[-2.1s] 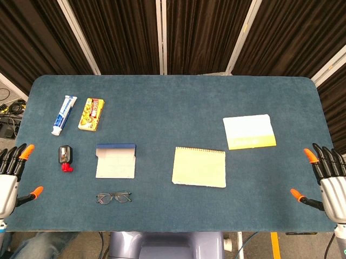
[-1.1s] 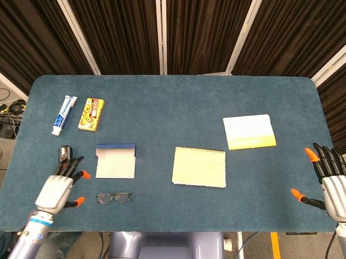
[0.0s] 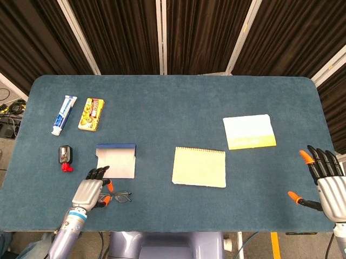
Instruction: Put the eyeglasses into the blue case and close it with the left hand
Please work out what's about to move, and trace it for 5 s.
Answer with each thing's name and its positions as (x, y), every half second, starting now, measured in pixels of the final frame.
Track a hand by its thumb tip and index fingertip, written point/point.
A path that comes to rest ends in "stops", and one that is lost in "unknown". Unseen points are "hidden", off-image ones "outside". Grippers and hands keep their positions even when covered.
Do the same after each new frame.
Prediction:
thin-framed eyeglasses: (114, 197) (114, 197) (114, 197) (112, 194) (112, 182) (109, 159) (114, 156) (115, 156) stops
left robot hand: (110, 197)/(112, 191) (111, 197)/(113, 193) (112, 197)/(114, 195) (110, 193)/(111, 192) (111, 182)/(111, 181) (106, 159)/(107, 158) (112, 156)/(113, 155) (114, 157)/(114, 149) (115, 163)/(115, 126) (117, 160)/(119, 125) (119, 158)/(121, 123)

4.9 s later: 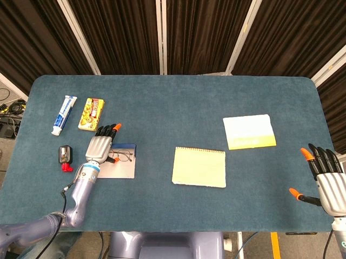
thin-framed eyeglasses: (116, 155) (117, 153) (117, 153) (117, 153) (118, 152) (118, 152) (118, 152) (118, 152) (118, 152) (118, 152) (119, 148)
left robot hand: (119, 159)/(121, 124) (118, 155)/(121, 121) (111, 159)/(114, 124) (109, 159)/(112, 125) (108, 157)/(111, 123) (105, 167)/(111, 139) (109, 178)/(116, 159) (115, 180)/(121, 164) (116, 179)/(123, 163) (116, 179)/(122, 163) (115, 173)/(121, 163)

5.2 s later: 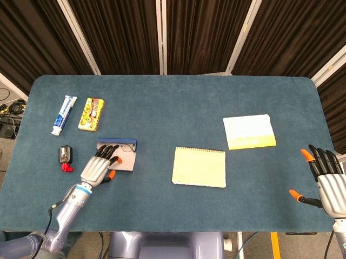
thin-framed eyeglasses: (119, 147) (119, 147) (119, 147) (117, 158) (111, 174) hidden hidden hidden hidden hidden hidden
blue glasses case: (116, 154) (117, 151) (117, 151) (115, 159) (111, 172) (110, 178) stops
left robot hand: (115, 170)/(121, 163) (114, 163)/(119, 155) (113, 164)/(117, 159) (106, 168)/(109, 166) (101, 176)/(103, 174) (103, 179)/(106, 176) (103, 182)/(111, 158) (104, 186)/(116, 155) (106, 186)/(117, 167) (105, 186)/(116, 165) (105, 186)/(119, 154)

